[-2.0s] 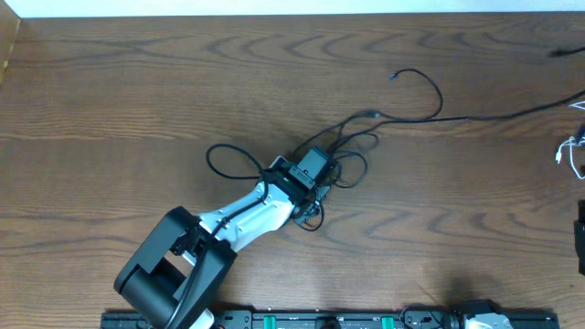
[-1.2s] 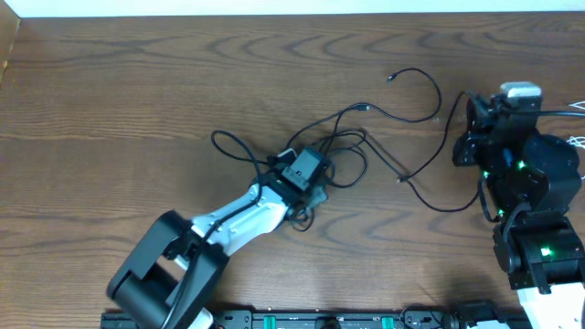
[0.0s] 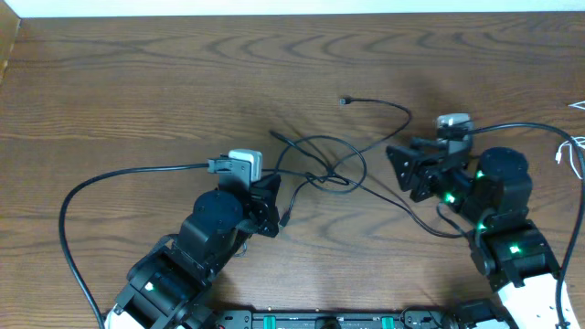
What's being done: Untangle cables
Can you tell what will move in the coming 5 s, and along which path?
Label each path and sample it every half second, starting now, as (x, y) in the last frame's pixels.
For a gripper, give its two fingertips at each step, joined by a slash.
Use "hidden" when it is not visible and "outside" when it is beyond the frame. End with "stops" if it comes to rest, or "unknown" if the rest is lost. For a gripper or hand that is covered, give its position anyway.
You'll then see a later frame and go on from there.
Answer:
short black cable: (402, 196) (413, 190) (414, 190) (415, 189) (416, 189) (417, 187) (417, 185) (424, 181) (442, 160) (444, 186) (449, 194)
long black cable: (335, 153) (333, 139) (331, 133) (330, 128) (329, 122) (329, 122) (329, 122) (330, 120) (324, 164) stops
robot's left gripper: (278, 178)/(280, 179) (280, 155)/(282, 155) (282, 141)/(284, 141) (283, 135)/(285, 135) (284, 135)/(285, 135) (284, 135)/(286, 135) (284, 135)/(286, 135) (284, 147)/(285, 146) (264, 205)/(265, 205) (265, 215)/(267, 214) (266, 215)/(268, 214)
robot's right gripper: (390, 148)/(410, 142) (366, 175)/(386, 161) (366, 177)/(384, 161) (357, 187)/(371, 172) (360, 185)/(373, 172) (358, 183)/(370, 172) (358, 176)/(365, 169) (382, 148)/(382, 148) (458, 122)/(458, 122) (444, 150)/(444, 150) (434, 160)/(434, 160)

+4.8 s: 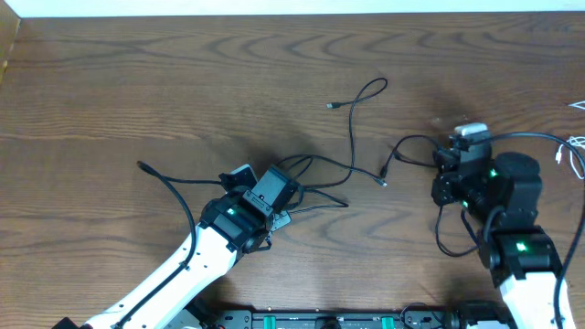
short black cable: (446, 189) (453, 200) (453, 200) (453, 200) (453, 200) (453, 200) (452, 198) (449, 196) (473, 175) (488, 152) (508, 122)
long black cable: (324, 168) (324, 167) (324, 167) (322, 171) (314, 184) stops
robot's left gripper: (266, 215)/(268, 214) (267, 213)/(268, 213) (268, 211)/(270, 210) (268, 211)/(270, 210) (268, 212)/(271, 210) (255, 216)/(289, 194) stops
robot's right gripper: (436, 153)/(436, 153) (439, 162)/(446, 162) (438, 116)/(487, 111) (485, 28)/(544, 29) (456, 127)/(491, 158) (436, 175)/(469, 205) (428, 175)/(457, 203) (441, 181)/(441, 181) (482, 147)/(482, 147) (542, 85)/(542, 85) outside

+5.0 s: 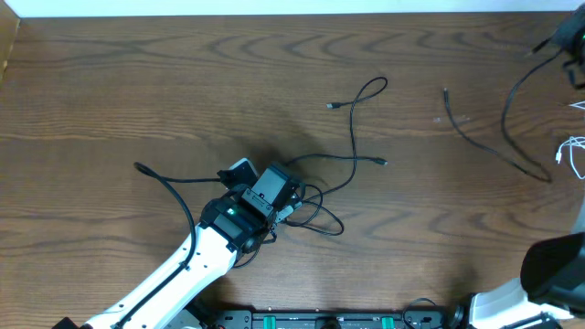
short black cable: (508, 122) (537, 131) (577, 151) (561, 131) (551, 138) (540, 142) (524, 133) (508, 124) stops
robot's left gripper: (254, 215)/(288, 192) (255, 213)/(288, 191) (256, 212)/(289, 189) (256, 211)/(290, 189) (256, 211)/(289, 188) (255, 210)/(289, 188) (255, 210)/(289, 188) (238, 199)/(277, 180) (169, 228)/(198, 190) (156, 251)/(178, 207) (153, 259)/(175, 214)
robot's right gripper: outside outside outside outside outside (561, 89)/(571, 95) (542, 83)/(582, 106) (480, 54)/(515, 70) (325, 140)/(362, 130) (280, 208)/(306, 173) (279, 225)/(292, 197)

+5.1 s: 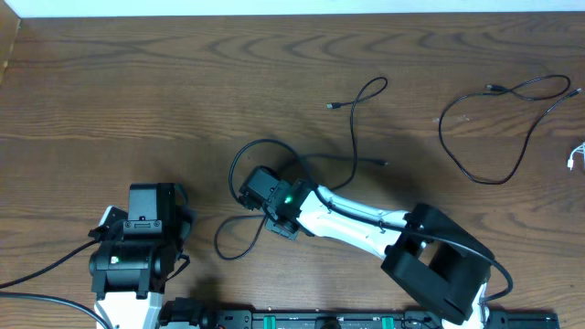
long black cable: (310, 182) (330, 148) (405, 42) (440, 39) (463, 44) (474, 48) stops
robot's right gripper: (282, 221)/(290, 202) (293, 187)/(293, 187) outside (421, 5)/(421, 5) (439, 42)/(439, 42) (447, 30)/(474, 32) outside outside outside outside outside

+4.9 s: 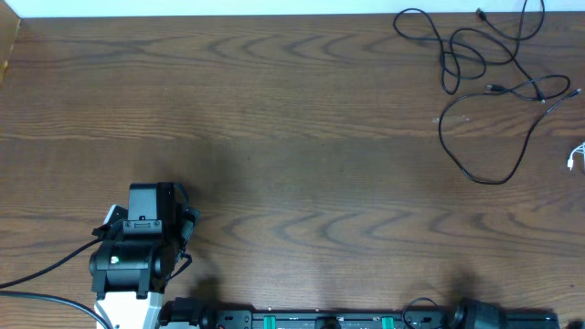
robot's right gripper: outside outside outside outside (568, 220)/outside (530, 173)/(582, 191) (499, 174)/(537, 194) (491, 178)/(527, 199) stops

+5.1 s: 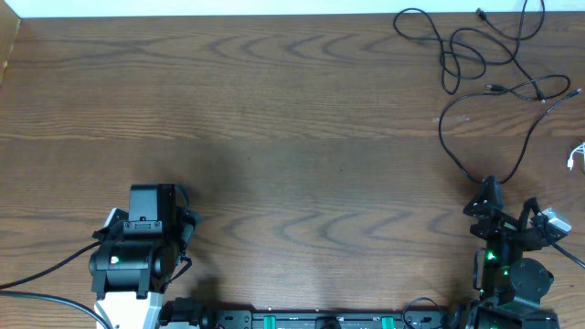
robot's left gripper: (158, 263)/(181, 218) (158, 263)/(181, 218) (158, 263)/(181, 218) (158, 263)/(181, 218) (158, 263)/(181, 218) (150, 251)/(175, 207) (114, 218)/(159, 187) (114, 221)/(161, 193) (132, 205)/(174, 182) (139, 207)/(180, 186) (148, 197)/(193, 182)
robot's right gripper: (491, 178)/(527, 199) (491, 178)/(527, 199) (486, 178)/(523, 197) (464, 178)/(508, 190) stops

